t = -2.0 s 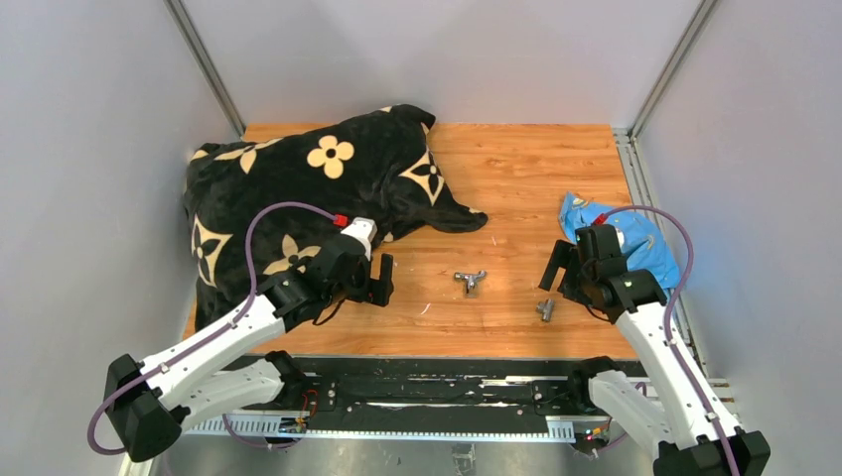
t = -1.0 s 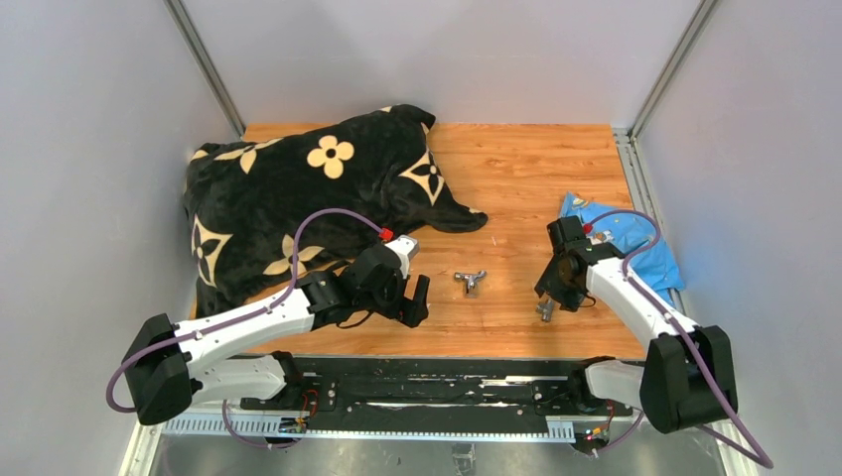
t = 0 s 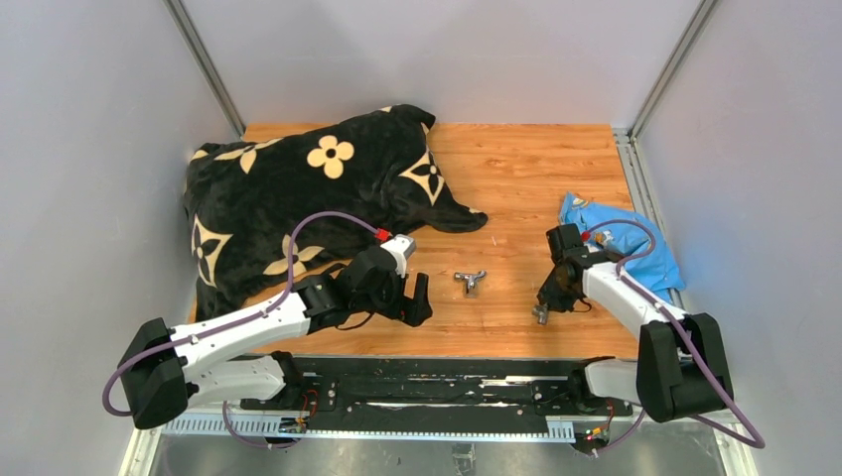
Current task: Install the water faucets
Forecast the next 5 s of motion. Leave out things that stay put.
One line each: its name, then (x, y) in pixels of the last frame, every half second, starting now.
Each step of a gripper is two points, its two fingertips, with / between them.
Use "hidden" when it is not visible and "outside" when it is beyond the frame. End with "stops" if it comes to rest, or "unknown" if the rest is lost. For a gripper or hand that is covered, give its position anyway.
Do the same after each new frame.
small metal tee fitting: (541, 313) (517, 290) (492, 266) (479, 256) (478, 255) (476, 254) (476, 255) (472, 255) (461, 252) (452, 254) (442, 256)
robot's left gripper: (399, 298)/(432, 310) (432, 289)/(456, 294) (454, 285)/(468, 289) (473, 279)/(471, 273) (478, 274)/(474, 270) (479, 272)/(477, 269) (481, 268)/(481, 266) (480, 271)/(481, 270) (452, 256)/(457, 258) (437, 268)/(444, 271) (437, 269)/(444, 271)
robot's right gripper: (544, 303)/(551, 307) (508, 262)/(513, 264) (483, 240)/(485, 242) (479, 243)/(479, 247) (476, 241)/(476, 245) (474, 240)/(474, 243) (473, 242)/(472, 246) (474, 244)/(474, 254) (481, 250)/(495, 257) (456, 258)/(471, 262) (439, 257)/(451, 262)

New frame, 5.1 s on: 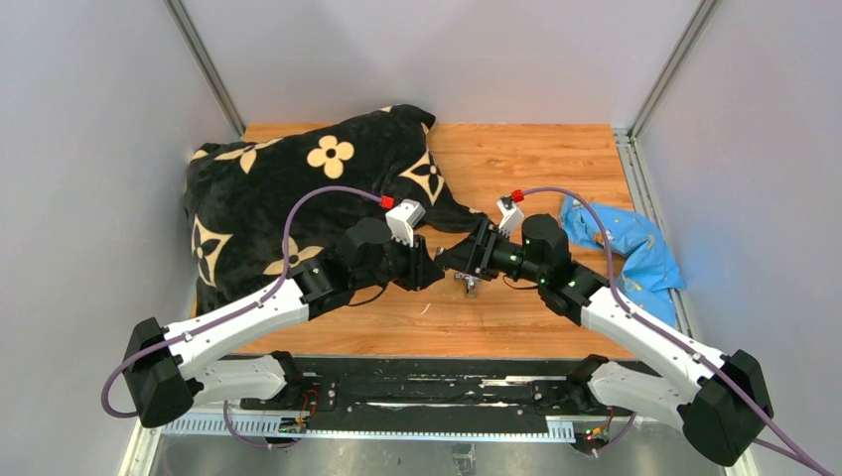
small metal tee fitting: (441, 256) (439, 256) (448, 255) (464, 254) (467, 255) (466, 254) (467, 254) (467, 254) (460, 255) (434, 254) hidden
robot's left gripper: (437, 269)/(444, 271) (436, 269)/(442, 272) (429, 262)/(445, 271) (416, 254)/(440, 271) (446, 263)/(458, 280) (459, 269)/(464, 282) (465, 267)/(468, 276) (468, 269)/(470, 274) (467, 270)/(469, 272) (428, 265)/(434, 267) (423, 271)/(429, 274)
robot's right gripper: (437, 259)/(448, 263) (439, 261)/(441, 262) (445, 259)/(448, 260) (472, 249)/(474, 249) (472, 257)/(472, 254) (472, 253)/(470, 250) (471, 256)/(469, 252) (469, 259)/(467, 255) (469, 265)/(465, 253) (497, 252)/(526, 251) (524, 271)/(559, 275)

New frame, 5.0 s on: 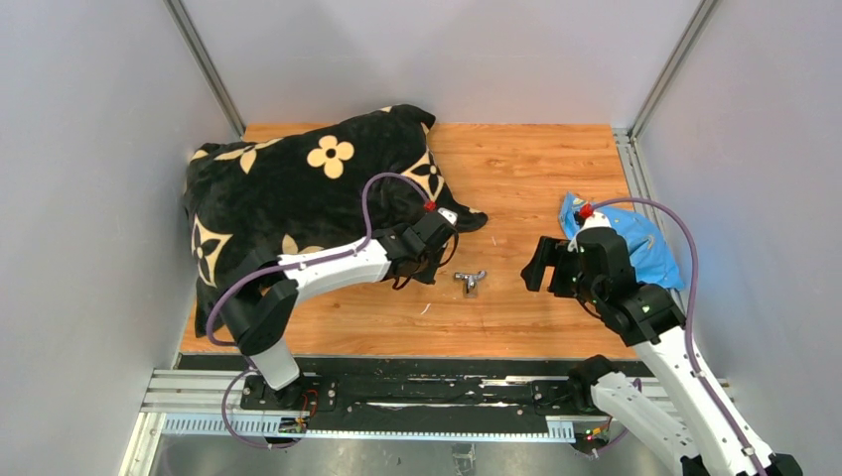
chrome faucet: (470, 280) (470, 280) (470, 280) (470, 280) (470, 280) (470, 280) (472, 278) (480, 273) (496, 279) stops
robot's left gripper: (424, 271)/(430, 273) (438, 264)/(443, 267) (441, 262)/(447, 265) (438, 262)/(450, 268) (428, 250)/(449, 260) (377, 265)/(406, 274) (357, 270)/(393, 276) (359, 273)/(398, 281) (437, 274)/(466, 277) (472, 286)/(494, 286) (483, 288)/(493, 287)
robot's right gripper: (524, 271)/(560, 275) (527, 275)/(564, 279) (529, 277)/(565, 281) (530, 278)/(566, 282) (524, 279)/(561, 285) (470, 288)/(503, 290) (472, 286)/(475, 286) (490, 276)/(492, 276) (507, 289)/(508, 289) stops

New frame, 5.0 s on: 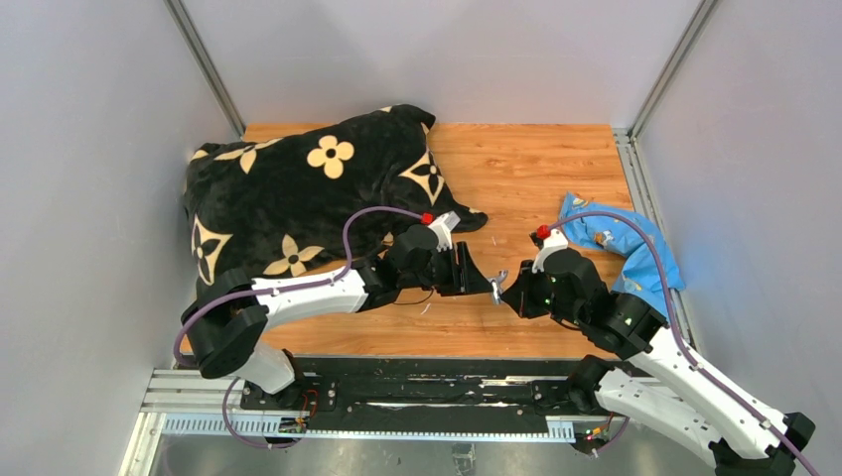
chrome faucet: (495, 284) (487, 292) (466, 304) (453, 310) (454, 309) (454, 308) (464, 296) (480, 277) stops
robot's left gripper: (482, 288)/(493, 287) (483, 290)/(487, 290) (453, 299)/(453, 305) (449, 300)/(450, 306) (450, 300)/(451, 306) (451, 300)/(452, 306) (419, 247)/(441, 280) (430, 269)/(456, 299) (457, 262)/(488, 286) (461, 271)/(481, 285) (469, 275)/(484, 284)
robot's right gripper: (504, 294)/(506, 294) (482, 305)/(507, 297) (479, 287)/(494, 268) (461, 298)/(464, 280) (456, 304)/(456, 292) (454, 304)/(454, 300) (475, 275)/(478, 274) (492, 267)/(496, 271) stops

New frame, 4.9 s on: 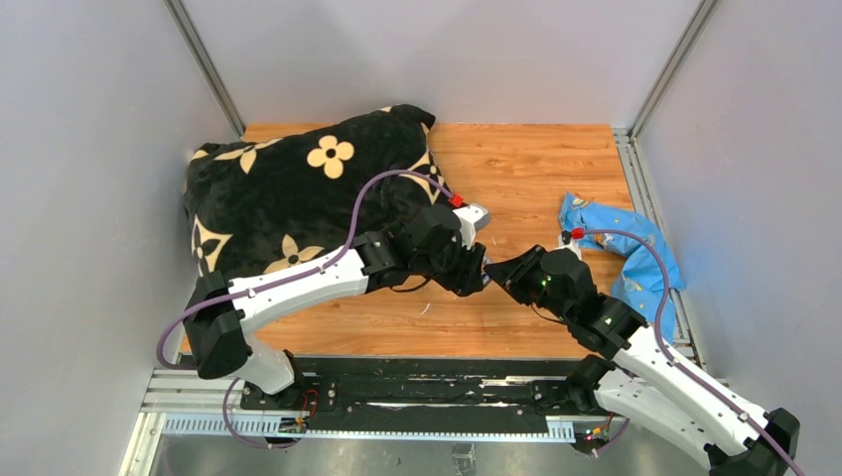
chrome faucet: (482, 274) (481, 274) (481, 274) (480, 274) (479, 275) (480, 276) (484, 277) (490, 295) (511, 295) (528, 290) (532, 287)
robot's left gripper: (469, 276)/(483, 286) (472, 269)/(483, 275) (475, 274)/(478, 276) (476, 276)/(476, 277) (475, 279)/(476, 280) (475, 279)/(476, 280) (462, 270)/(482, 286) (401, 229)/(433, 243) (411, 246)/(444, 257) (439, 249)/(466, 263) (438, 260)/(455, 270)
robot's right gripper: (488, 267)/(492, 271) (487, 267)/(490, 271) (487, 267)/(490, 271) (486, 267)/(490, 271) (479, 259)/(490, 270) (482, 265)/(487, 271) (483, 267)/(487, 270) (486, 288)/(489, 286) (503, 292)/(507, 288) (531, 278)/(536, 275) (532, 276)/(538, 274)

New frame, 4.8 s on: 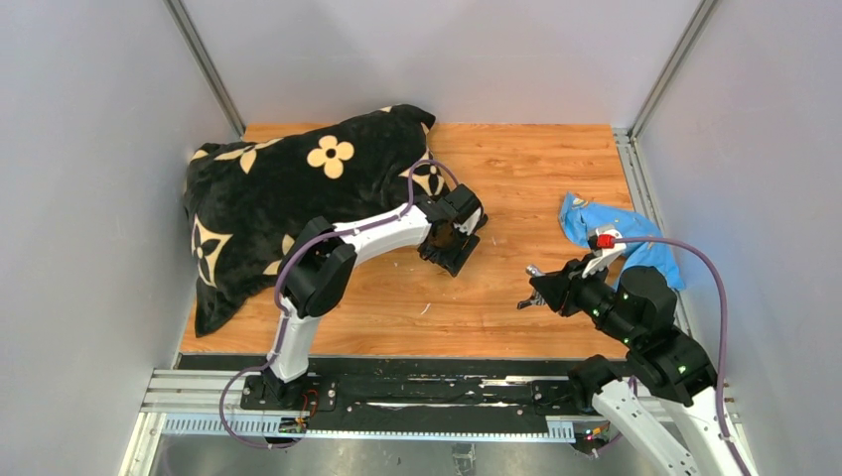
chrome faucet: (533, 288) (530, 286) (528, 284) (527, 284) (526, 285) (525, 286) (522, 287) (511, 283) (495, 281) (480, 294) (468, 299)
robot's left gripper: (435, 261)/(455, 273) (446, 255)/(459, 263) (442, 258)/(452, 264) (442, 258)/(452, 264) (444, 257)/(453, 262) (448, 258)/(451, 260) (450, 259)/(453, 260) (445, 250)/(448, 250) (437, 266)/(439, 266) stops
robot's right gripper: (534, 277)/(540, 275) (530, 275)/(536, 273) (527, 272)/(533, 270) (526, 272)/(532, 270) (526, 273)/(532, 271) (526, 273)/(532, 271) (522, 273)/(527, 270) (507, 277)/(511, 270) (490, 269)/(494, 262) (476, 287)/(479, 280) (462, 298)/(465, 290)

